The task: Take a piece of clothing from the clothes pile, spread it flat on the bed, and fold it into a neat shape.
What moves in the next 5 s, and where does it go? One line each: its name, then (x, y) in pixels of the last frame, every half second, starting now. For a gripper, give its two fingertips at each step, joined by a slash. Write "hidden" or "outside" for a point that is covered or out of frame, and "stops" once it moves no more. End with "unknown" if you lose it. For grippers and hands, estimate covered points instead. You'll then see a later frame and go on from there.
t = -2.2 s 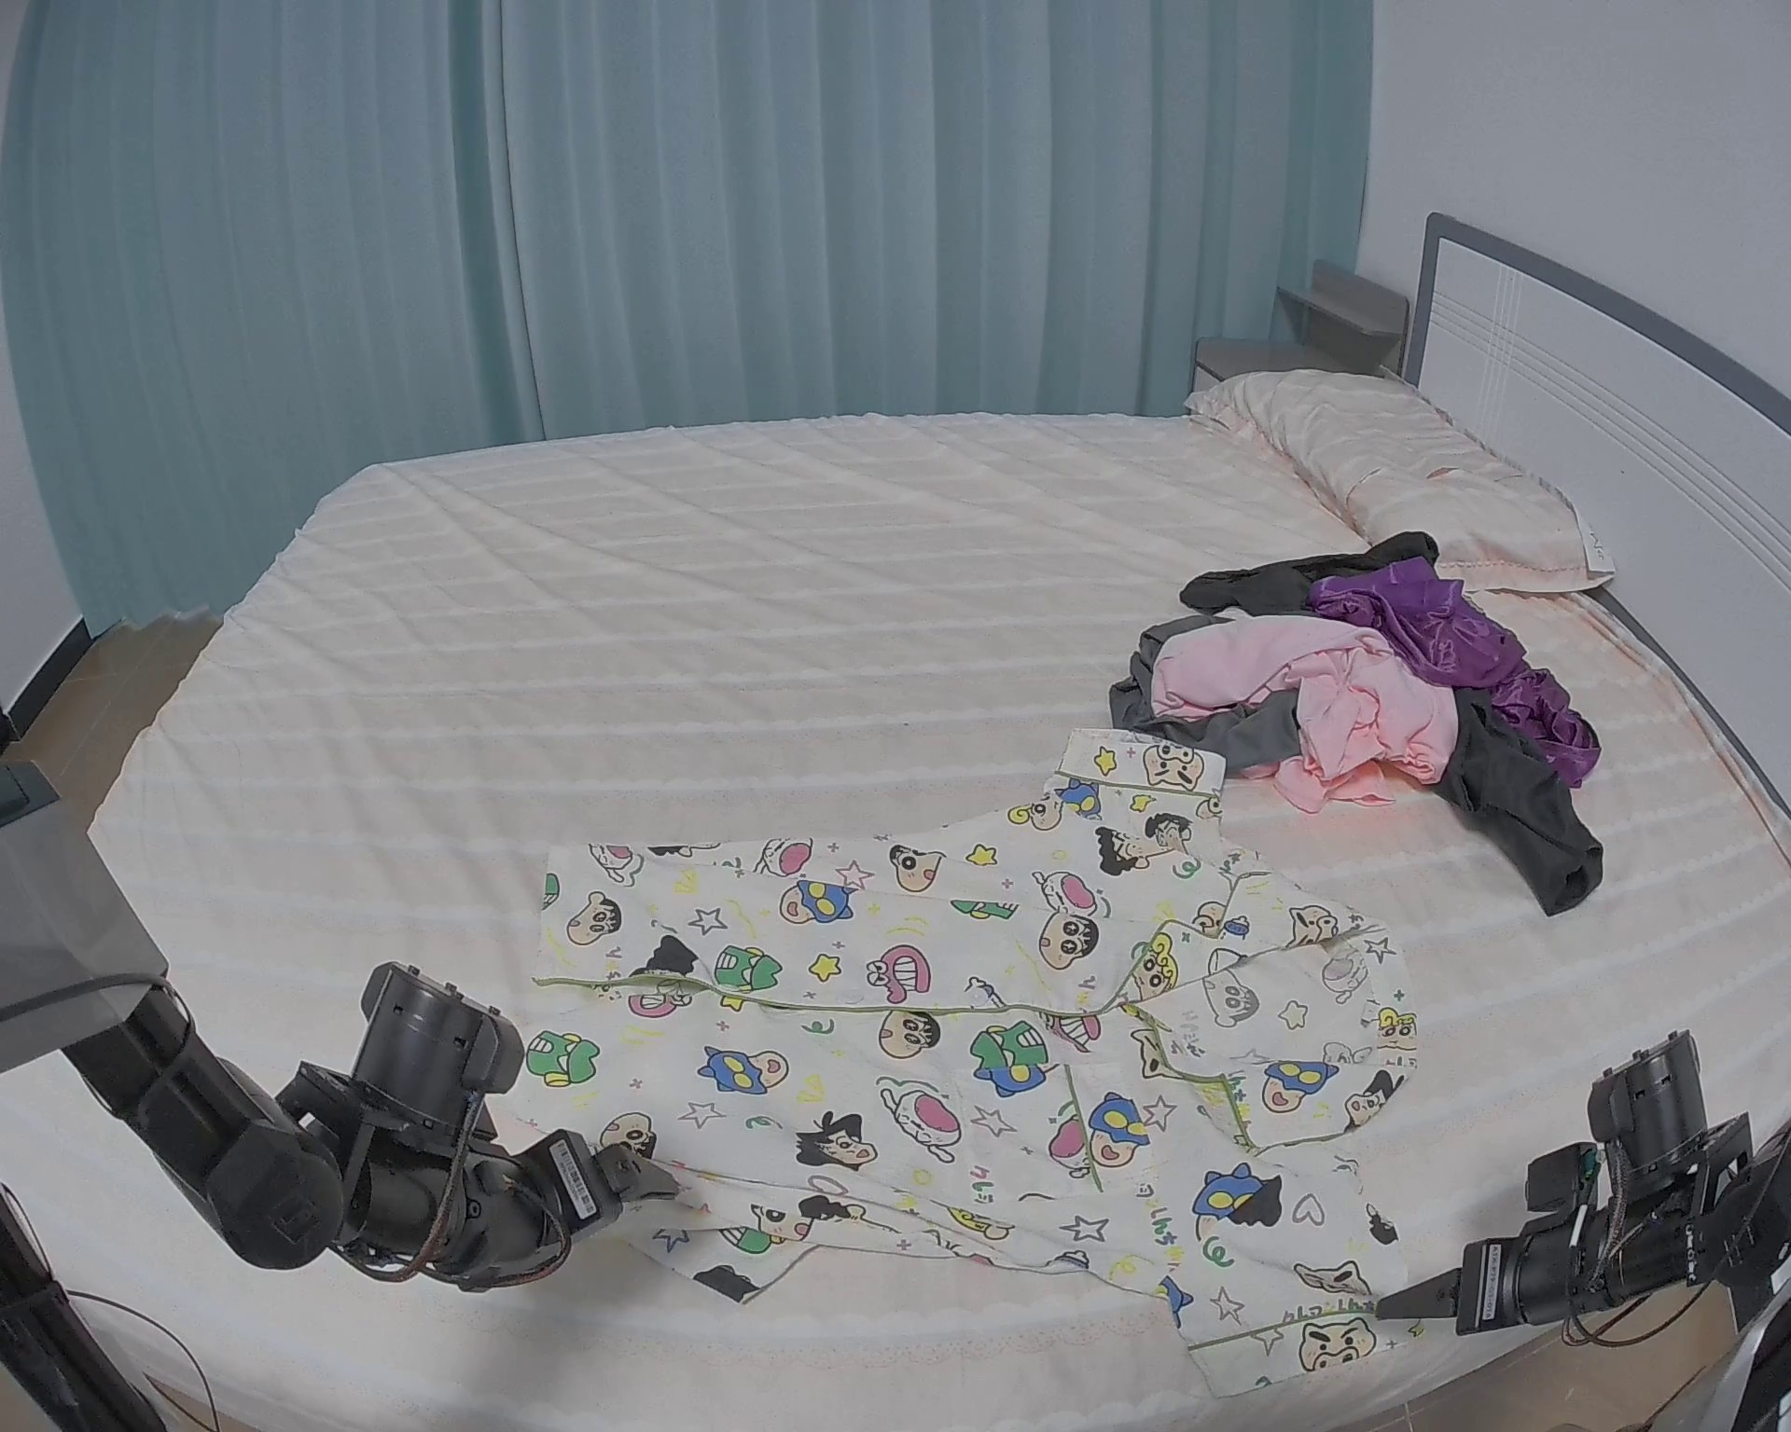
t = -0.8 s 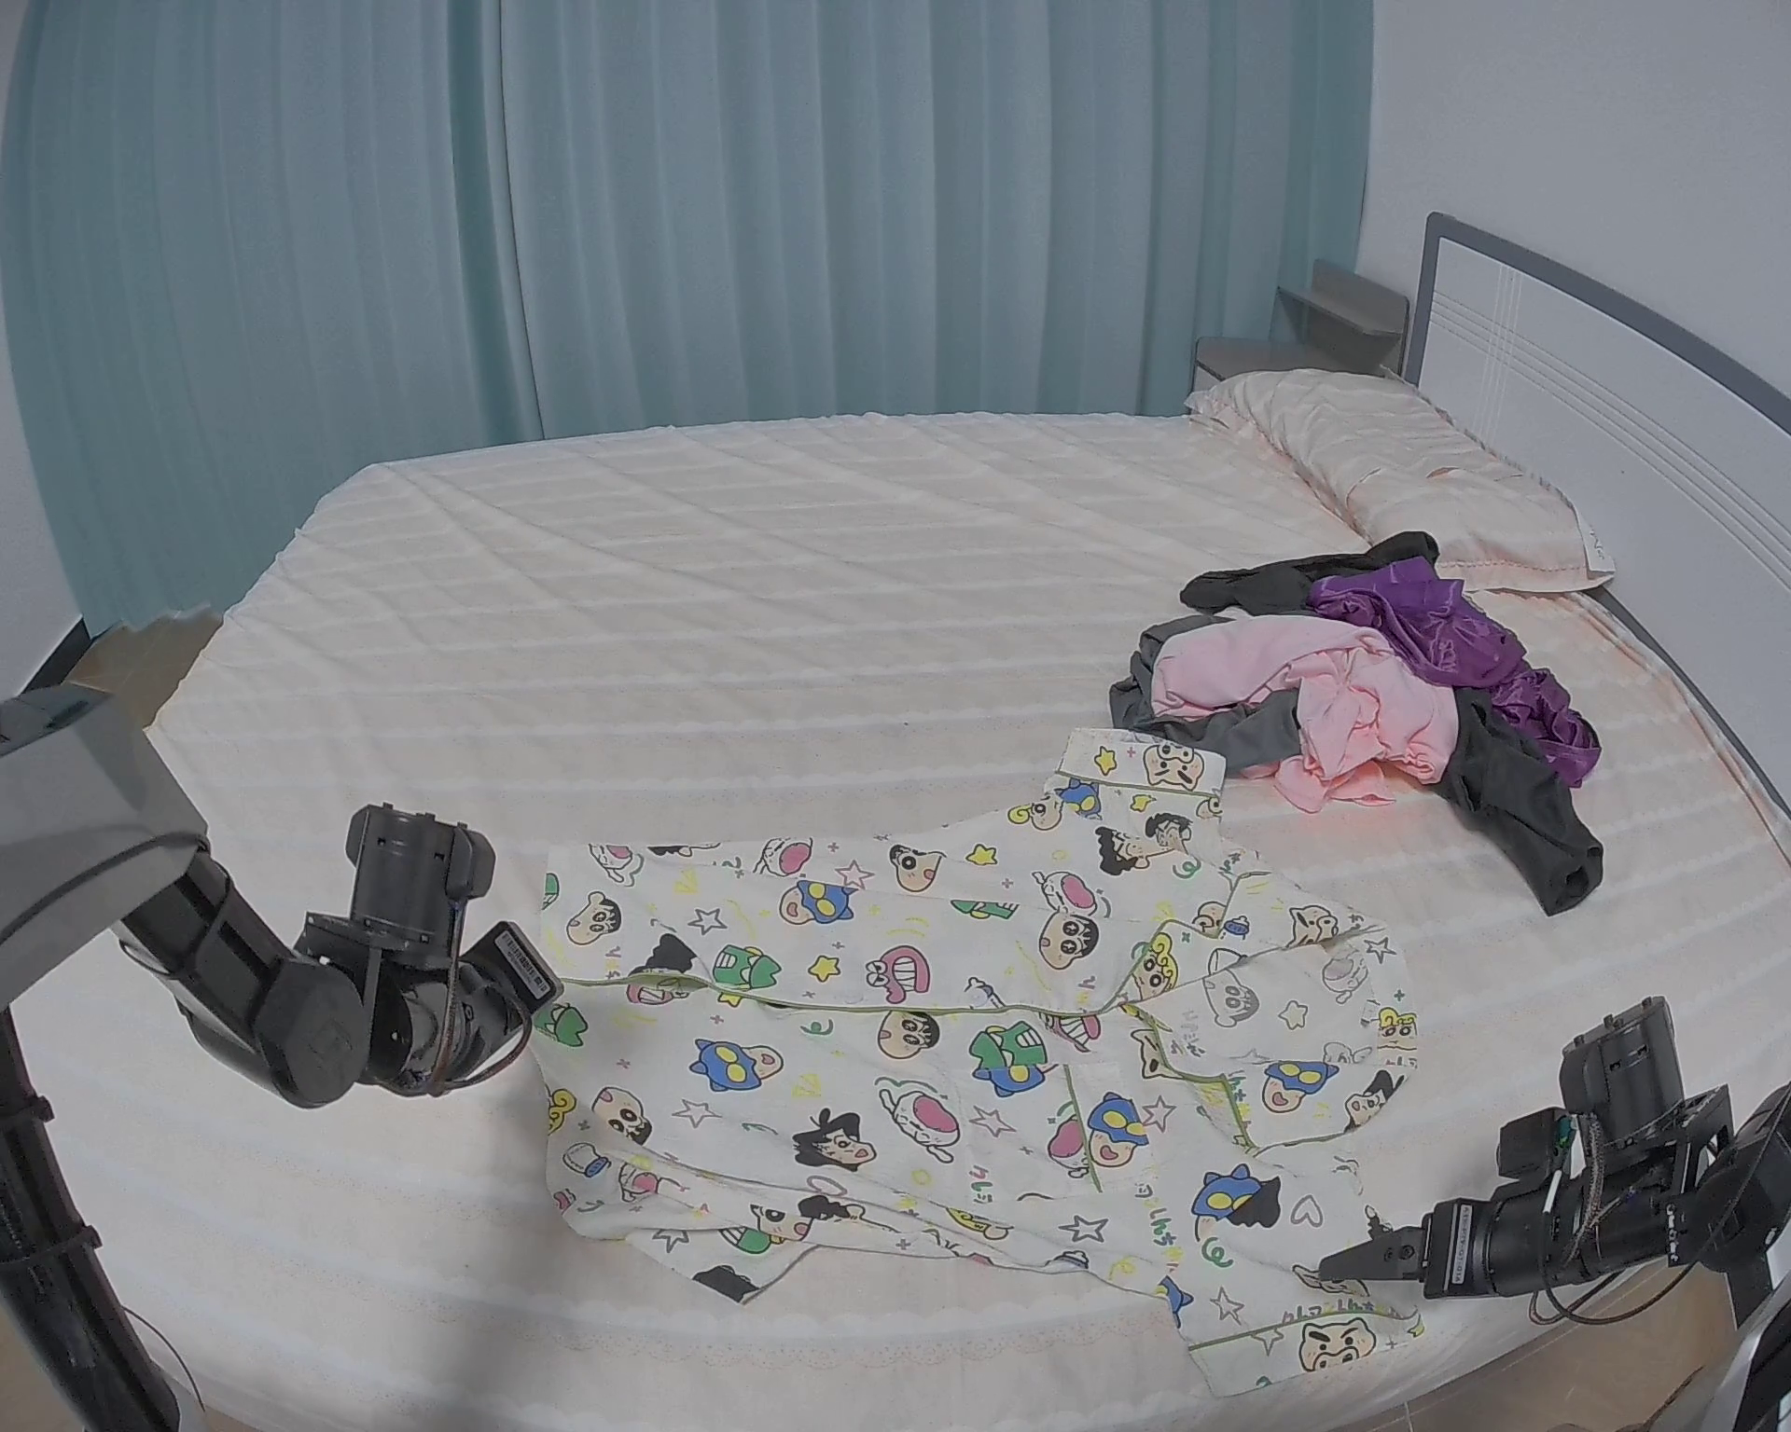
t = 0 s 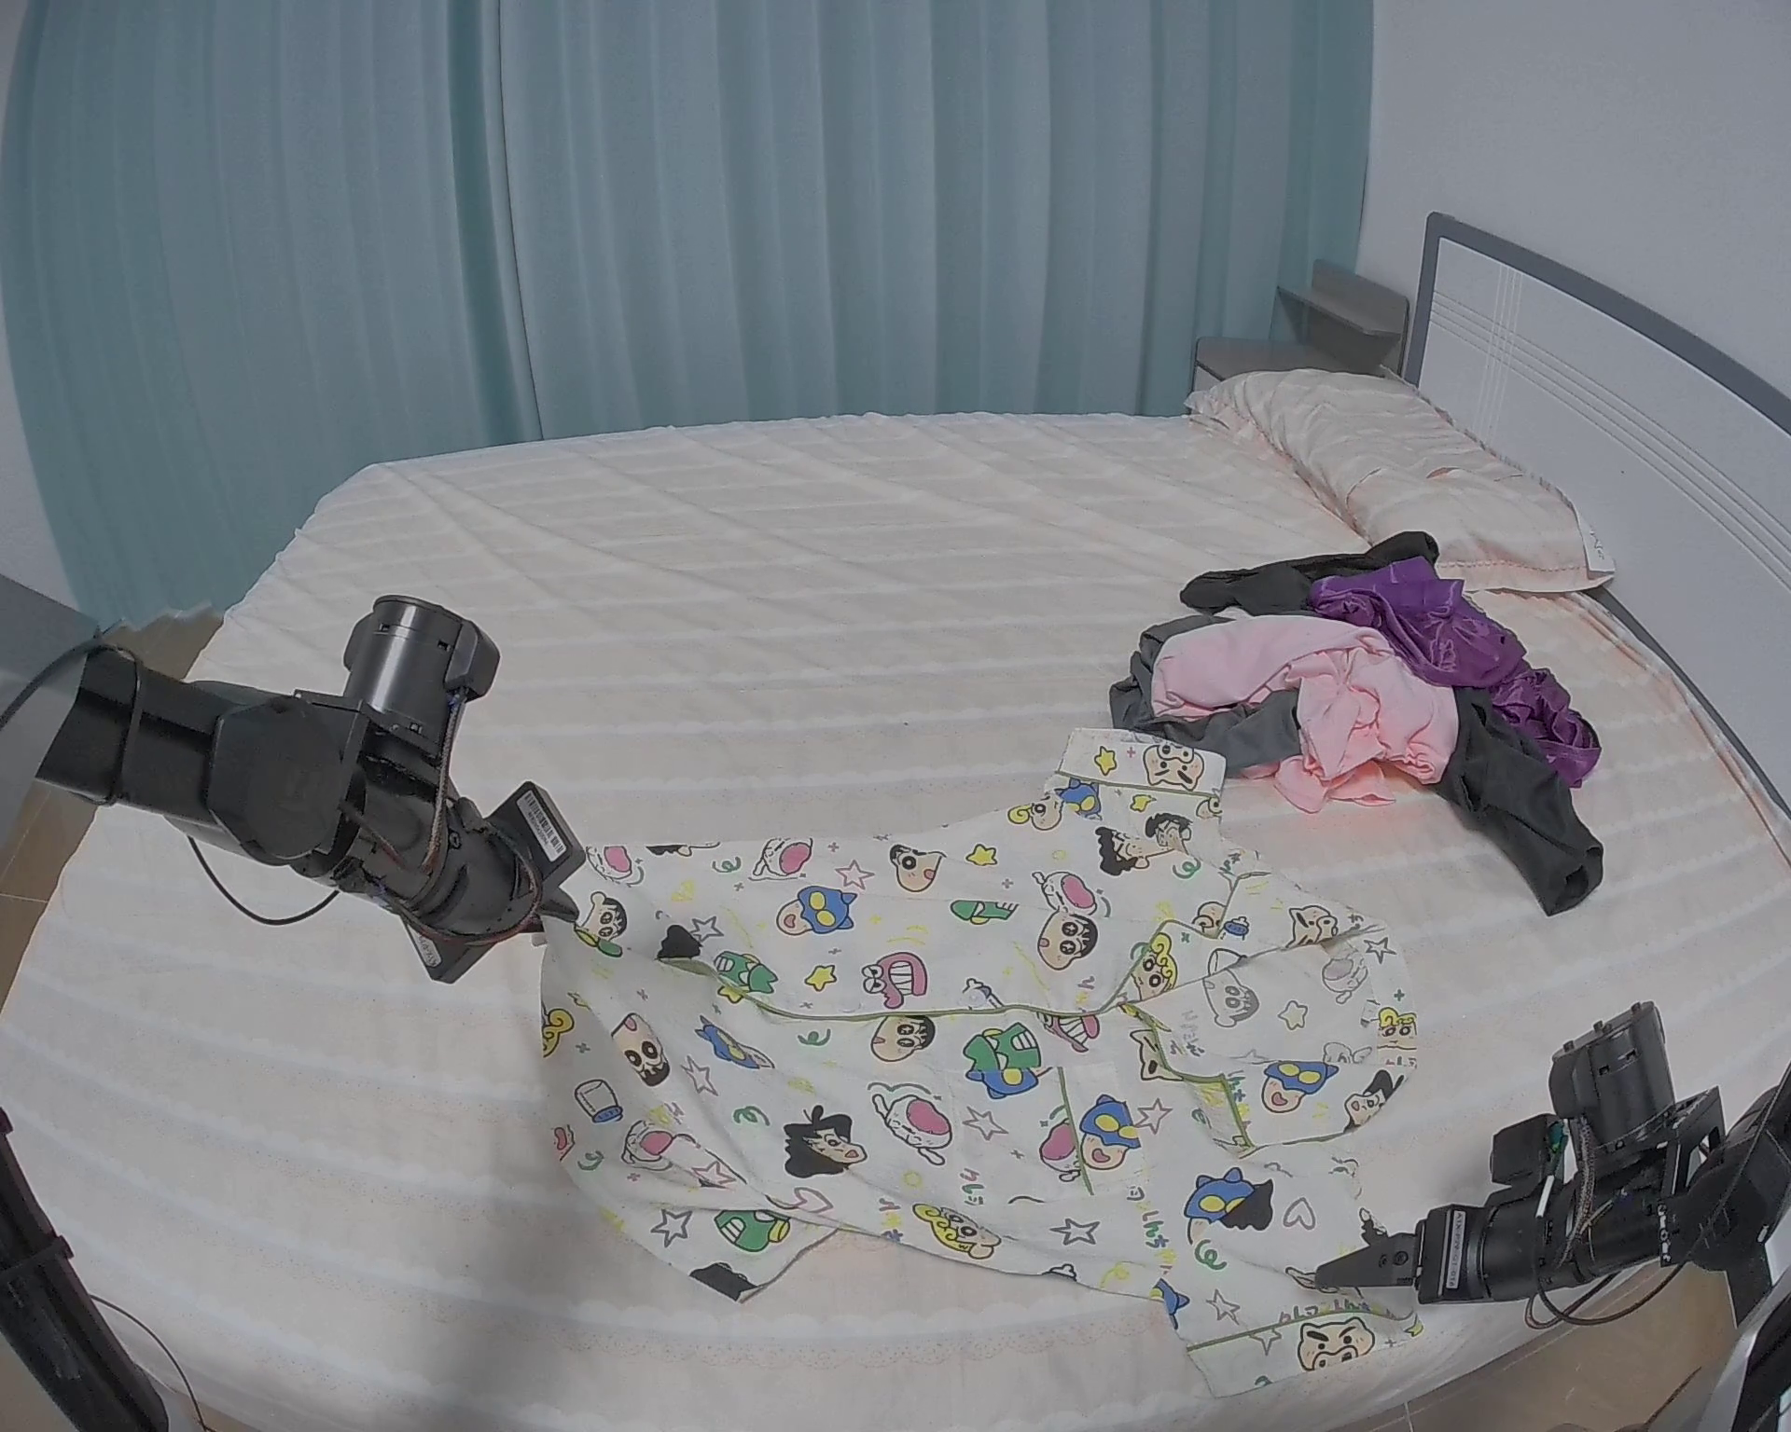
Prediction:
robot's left gripper: (563, 919)/(570, 913) (519, 961)/(601, 872) (495, 1054)/(580, 962) (529, 1117)/(627, 1034) (529, 1136)/(638, 1063) (586, 988)/(668, 885) (613, 963)/(680, 858) (536, 1083)/(631, 998) (536, 1114)/(636, 1042) (567, 1011)/(664, 931) (615, 932)/(685, 831)

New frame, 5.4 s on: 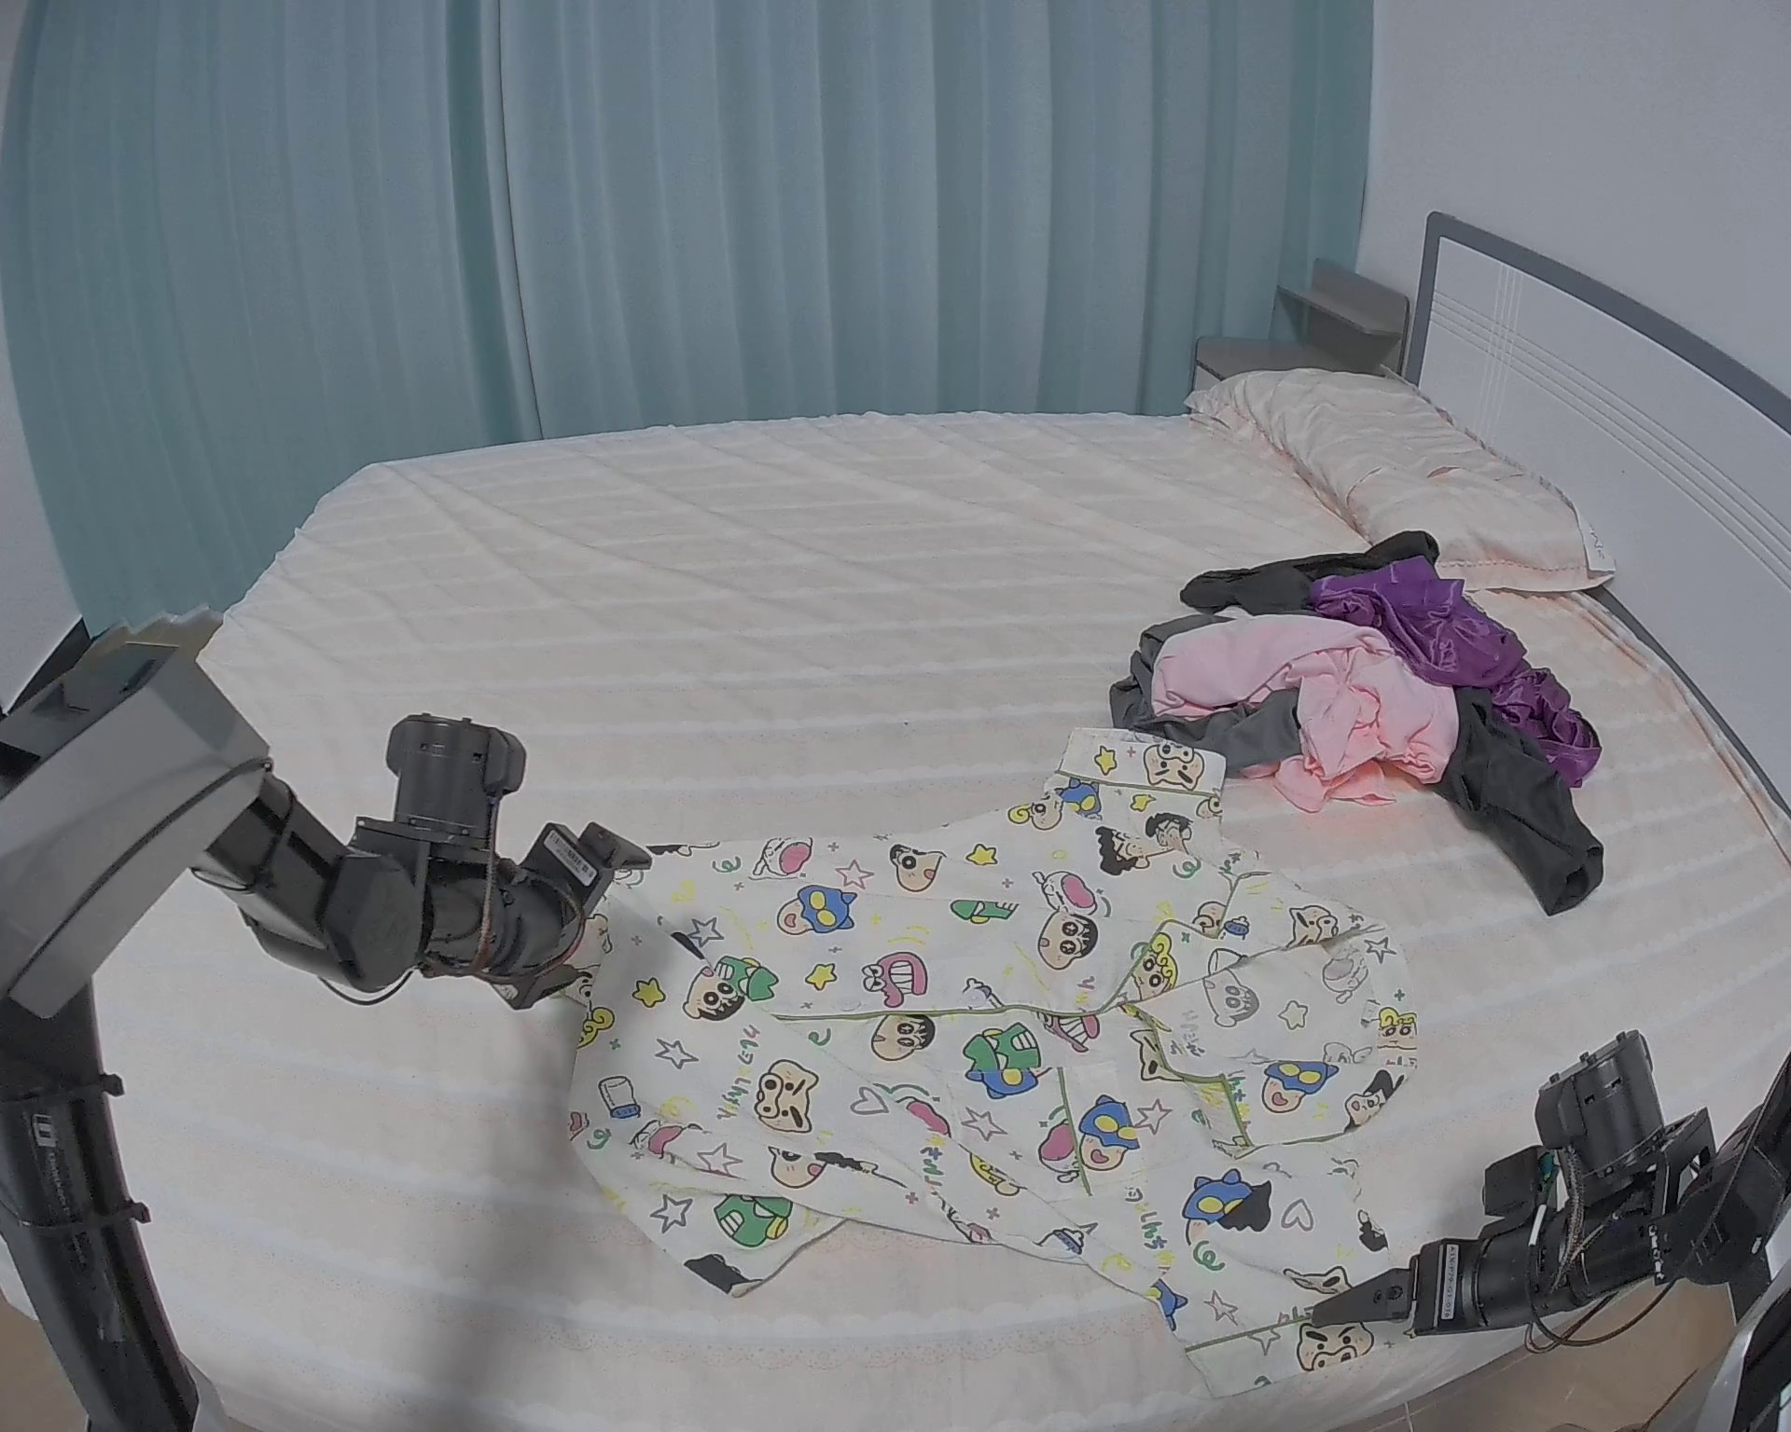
white cartoon-print pajama shirt: (1002, 1052) (1002, 1052) (1002, 1052) (1002, 1052) (997, 1052) (987, 1053) (979, 1059) (977, 1063) (983, 1046) (974, 981) (973, 985)
robot's left gripper: (573, 971)/(643, 866) (520, 1064)/(610, 983) (546, 1124)/(642, 1069) (595, 1120)/(601, 1117) (544, 1115)/(550, 1112) (486, 1126)/(491, 1122) (490, 1242)/(494, 1239) (488, 1265)/(493, 1262) (468, 1191)/(472, 1188) (419, 885)/(423, 878) (391, 812)/(394, 805)
robot's right gripper: (1318, 1312)/(1418, 1312) (1318, 1314)/(1418, 1313) (1317, 1314)/(1418, 1313) (1318, 1313)/(1418, 1312) (1319, 1314)/(1419, 1312) (1320, 1314)/(1421, 1312) (1322, 1296)/(1421, 1298) (1317, 1313)/(1395, 1309) (1354, 1257)/(1359, 1257) (1434, 1022)/(1438, 1024) (1492, 947)/(1495, 952)

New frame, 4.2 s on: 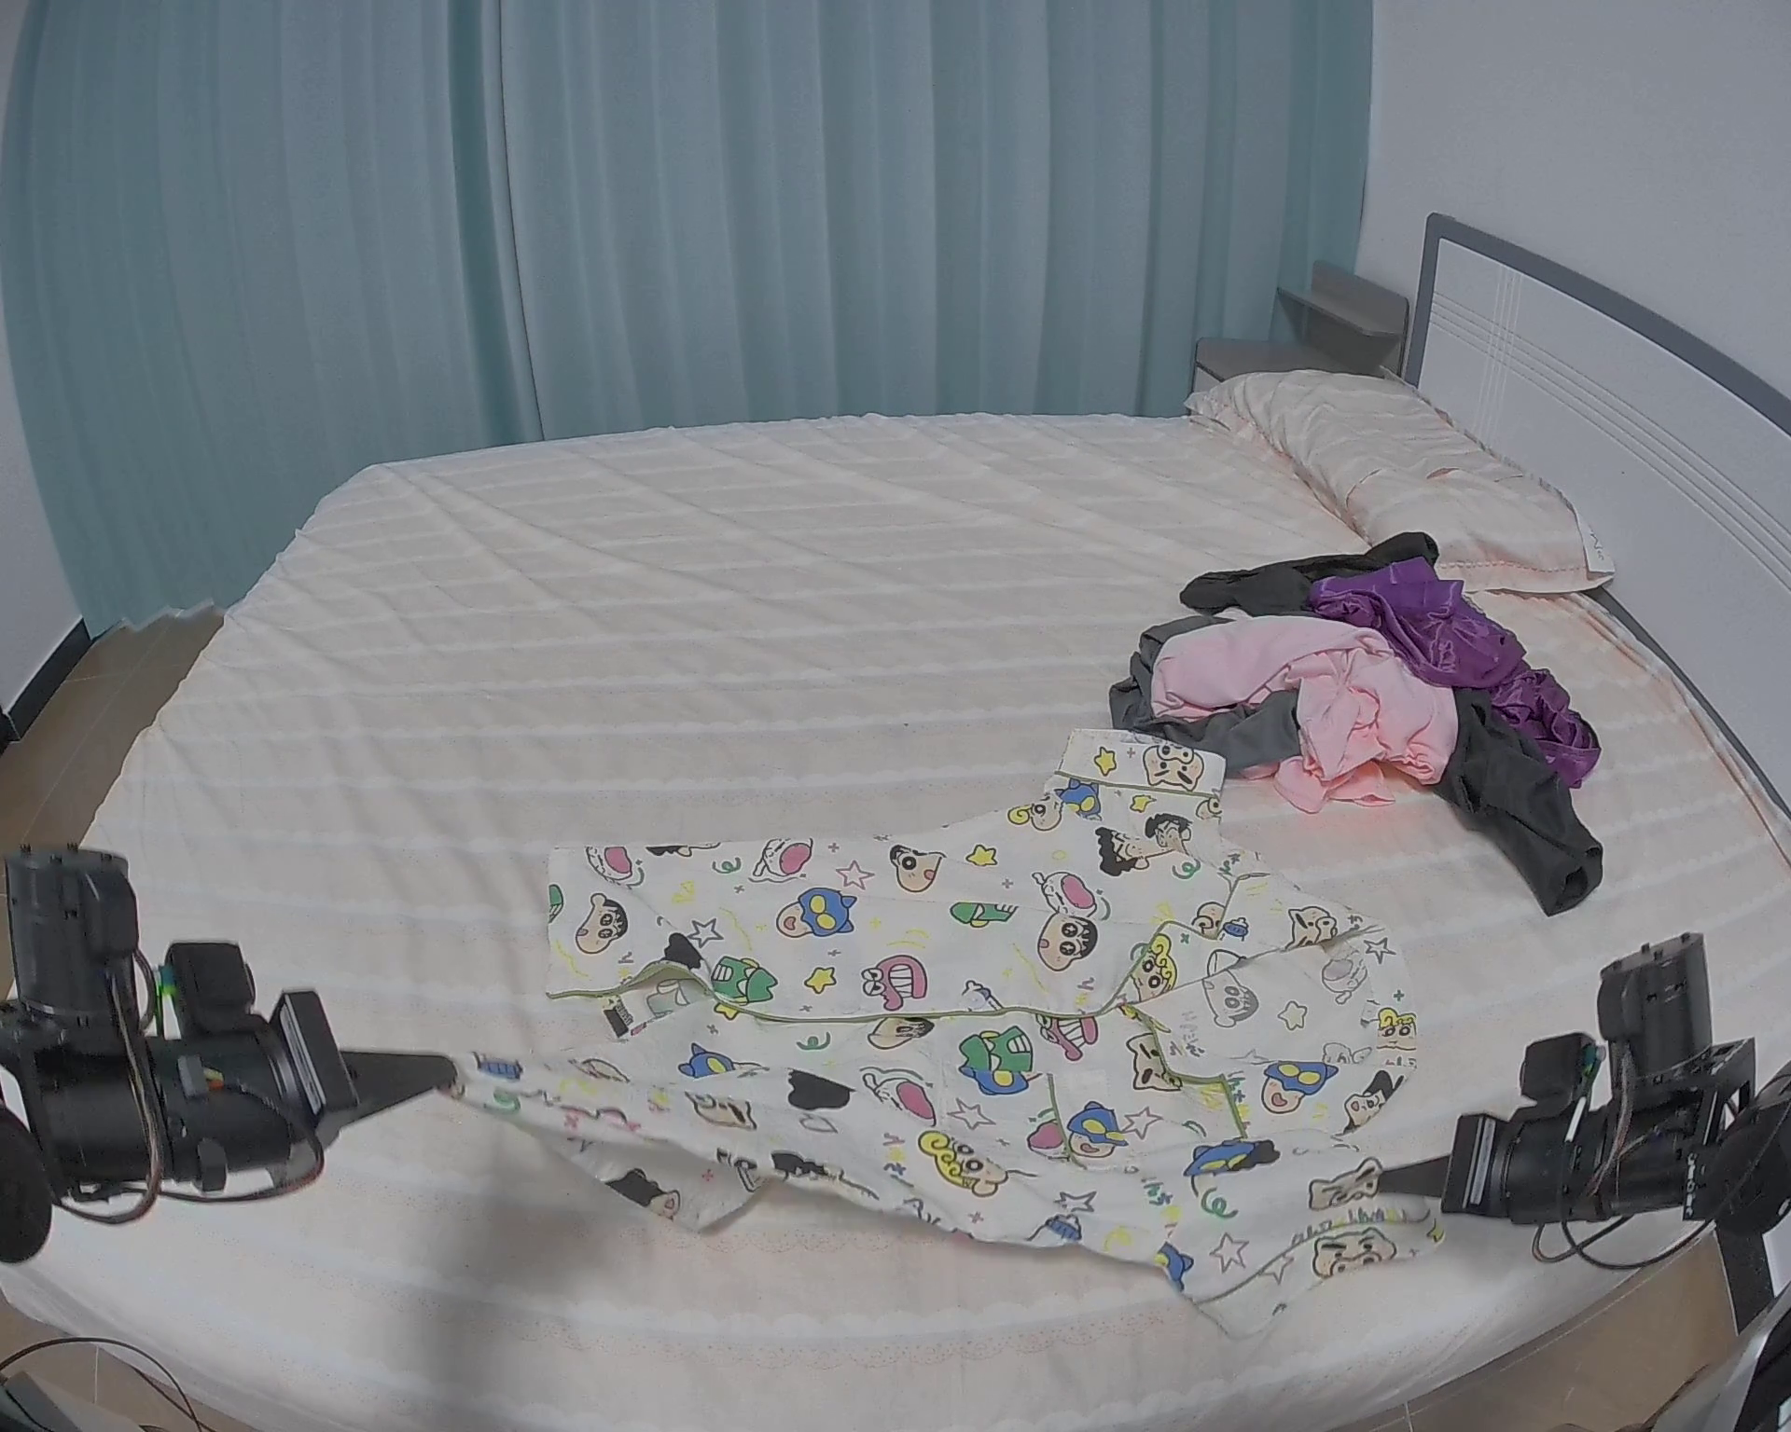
white cartoon-print pajama shirt: (988, 1035) (966, 945) (978, 1012) (990, 1078) (1002, 1144) (996, 1148) (990, 1152) (970, 1156) (924, 1168) (906, 1173) (901, 1172)
robot's left gripper: (443, 1066)/(447, 1061) (414, 825)/(418, 818) (397, 908)/(400, 901) (449, 1251)/(454, 1249) (444, 1381)/(450, 1381) (385, 1404)/(492, 1412) (394, 1298)/(477, 1250) (404, 1299)/(485, 1240) (404, 1316)/(485, 1258) (409, 1330)/(488, 1279) (412, 1347)/(491, 1299)
robot's right gripper: (1384, 1178)/(1388, 1179) (1461, 962)/(1464, 966) (1505, 983)/(1508, 987) (1503, 1179)/(1507, 1181) (1501, 1338)/(1506, 1337) (1459, 1338)/(1554, 1322) (1433, 1061)/(1517, 1114) (1331, 916)/(1424, 990) (1287, 858)/(1381, 932) (1174, 794)/(1270, 859) (1116, 800)/(1207, 859)

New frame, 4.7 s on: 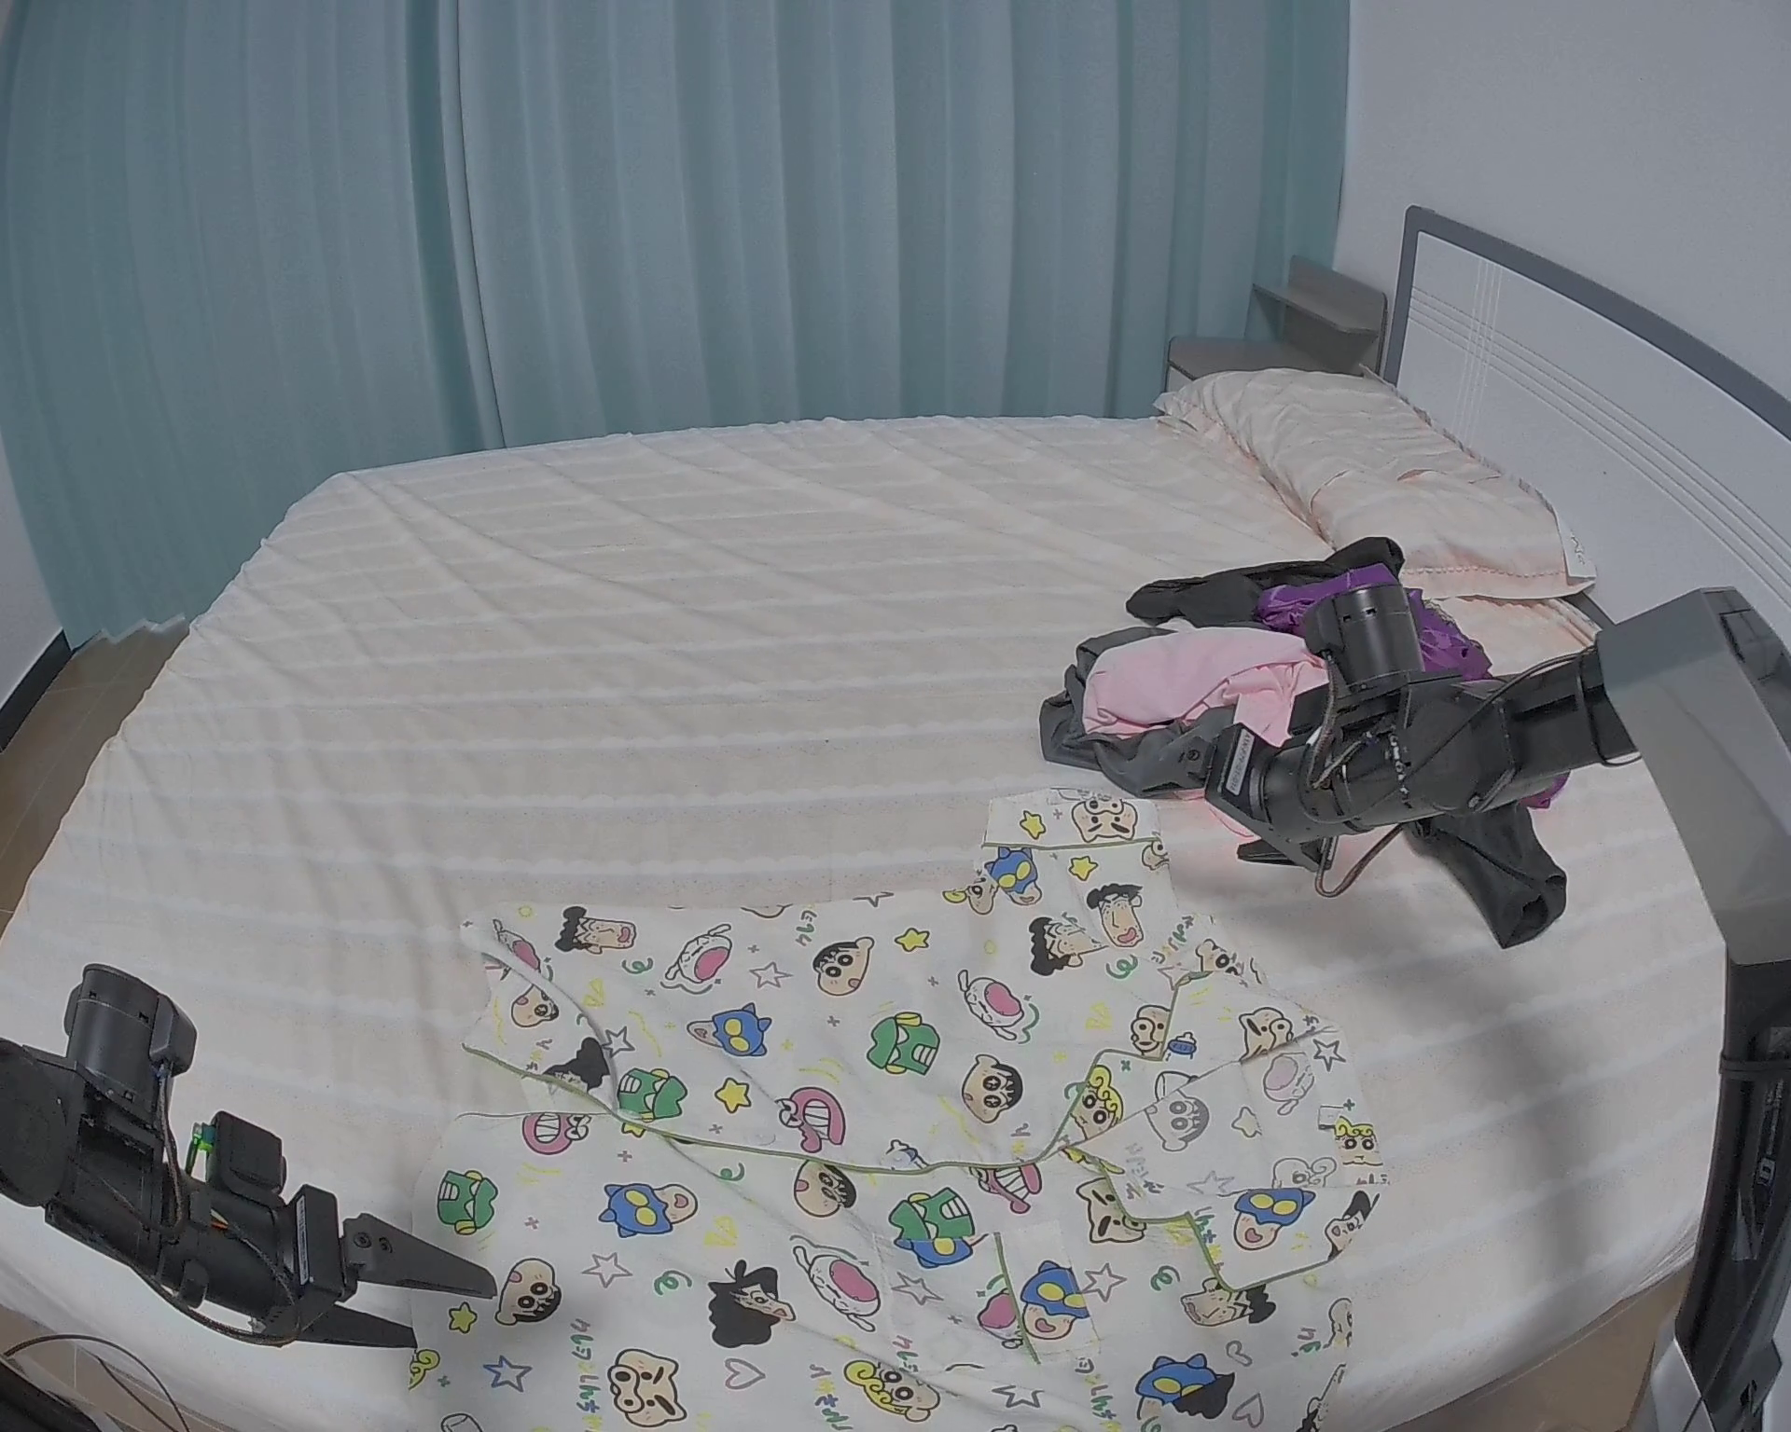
robot's left gripper: (411, 1337)/(490, 1288) (413, 1351)/(491, 1303) (417, 1355)/(494, 1306) (417, 1358)/(494, 1309) (415, 1345)/(491, 1295) (401, 1265)/(468, 1182) (433, 1128)/(506, 1031) (487, 1069)/(563, 974) (499, 1073)/(569, 975) (481, 1061)/(545, 955) (513, 1042)/(516, 1036)
robot's right gripper: (1146, 789)/(1241, 851) (1102, 808)/(1190, 867) (1134, 836)/(1139, 840) (1173, 777)/(1177, 781) (1203, 736)/(1207, 740) (1198, 711)/(1242, 752) (1208, 713)/(1288, 770) (1242, 781)/(1320, 850) (1258, 759)/(1333, 836) stops

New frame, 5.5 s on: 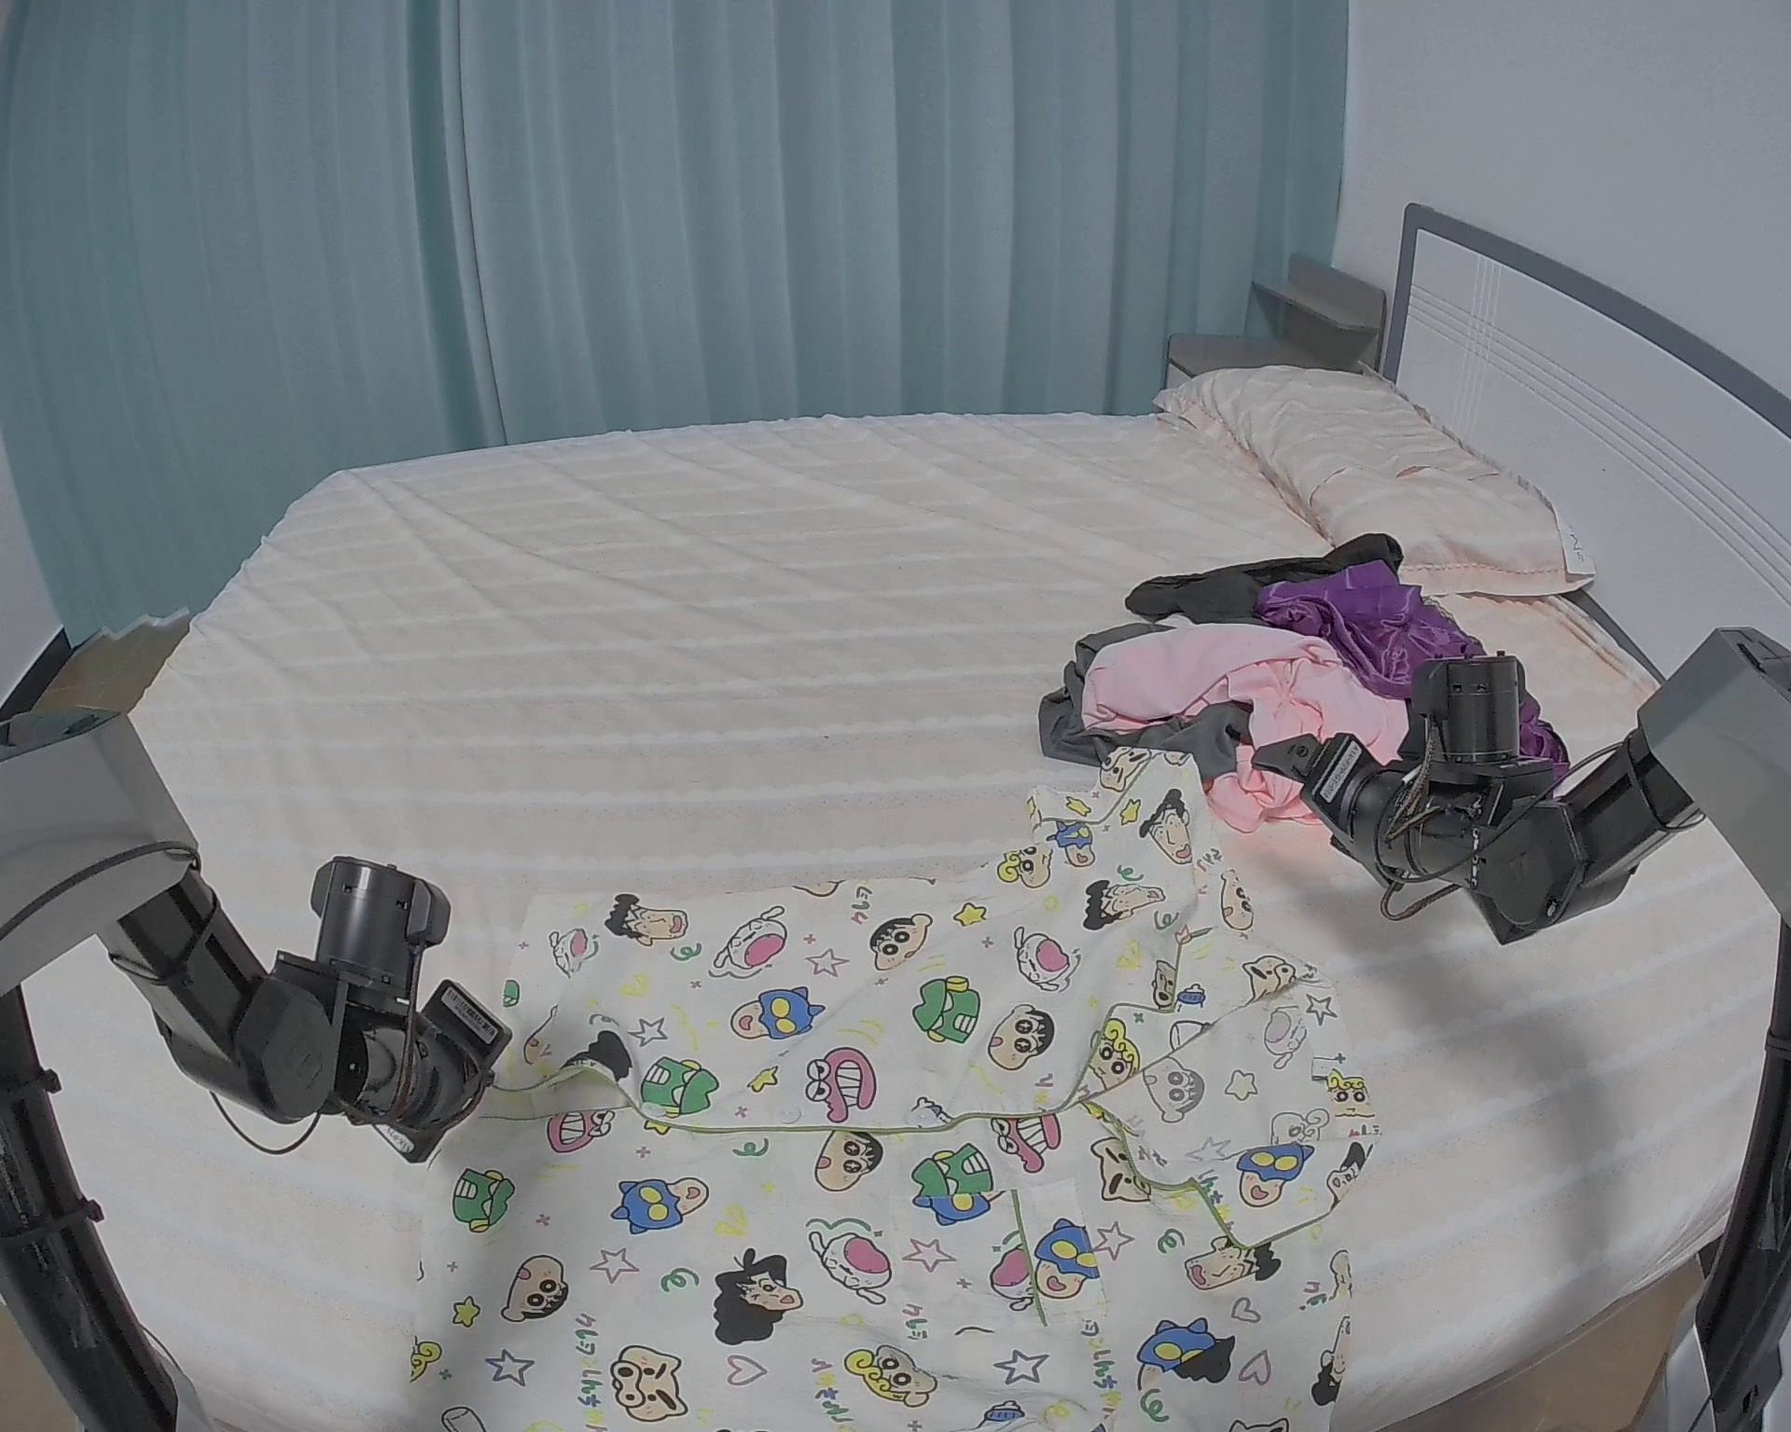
robot's left gripper: (483, 1082)/(487, 1077) (464, 1122)/(480, 1103) (404, 1061)/(483, 962) (479, 938)/(574, 876) (501, 924)/(589, 874) (534, 922)/(593, 886) (526, 876)/(531, 872) (506, 824)/(511, 821) (493, 805)/(497, 801) (448, 845)/(520, 790) (434, 931)/(508, 868)
robot's right gripper: (1260, 761)/(1335, 838) (1259, 765)/(1333, 843) (1262, 778)/(1337, 855) (1262, 829)/(1341, 904) (1264, 863)/(1346, 936) (1261, 863)/(1343, 936) (1259, 867)/(1342, 938) (1257, 867)/(1341, 937) (1257, 871)/(1340, 942) (1256, 876)/(1339, 946) (1267, 890)/(1350, 961)

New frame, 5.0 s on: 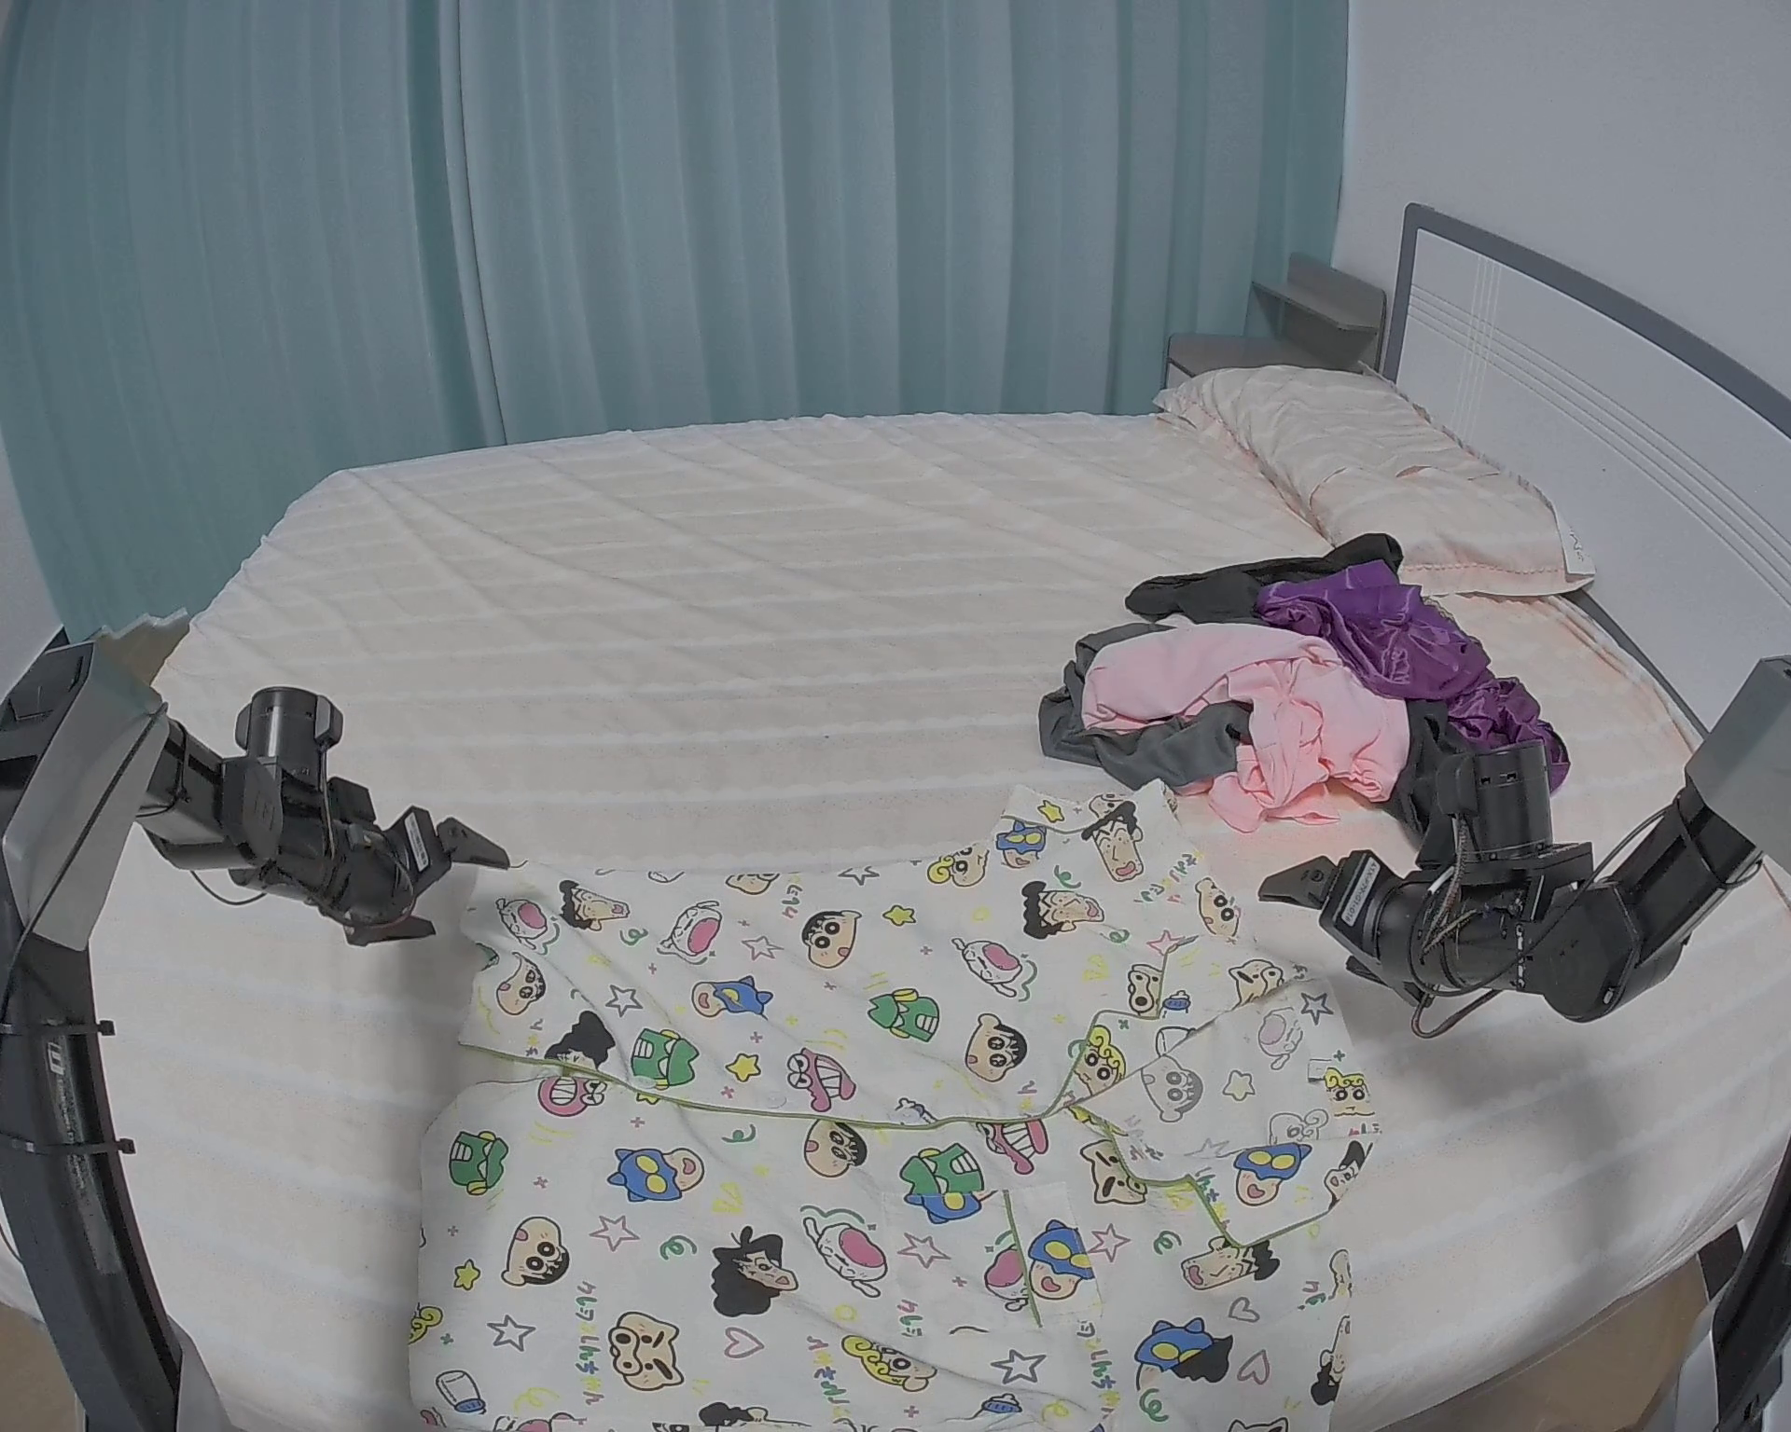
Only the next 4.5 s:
white cartoon-print pajama shirt: (890, 1141) (890, 1141) (890, 1141) (890, 1141) (887, 1143) (884, 1144) (884, 1144) (884, 1144) (889, 1104) (898, 1037)
robot's left gripper: (434, 931)/(508, 868) (447, 1023)/(521, 972) (461, 1039)/(536, 993) (485, 1043)/(494, 1037) (448, 1060)/(453, 1057) (418, 1092)/(423, 1089) (394, 1107)/(444, 1082) (364, 1167)/(436, 1111) (369, 1251)/(441, 1194) (386, 1279)/(460, 1218)
robot's right gripper: (1267, 890)/(1350, 961) (1276, 894)/(1359, 966) (1276, 889)/(1359, 962) (1275, 888)/(1356, 961) (1275, 888)/(1357, 960) (1276, 889)/(1358, 962) (1280, 900)/(1362, 971) (1306, 1003)/(1393, 1067) (1323, 1080)/(1405, 1138) (1321, 1113)/(1403, 1170)

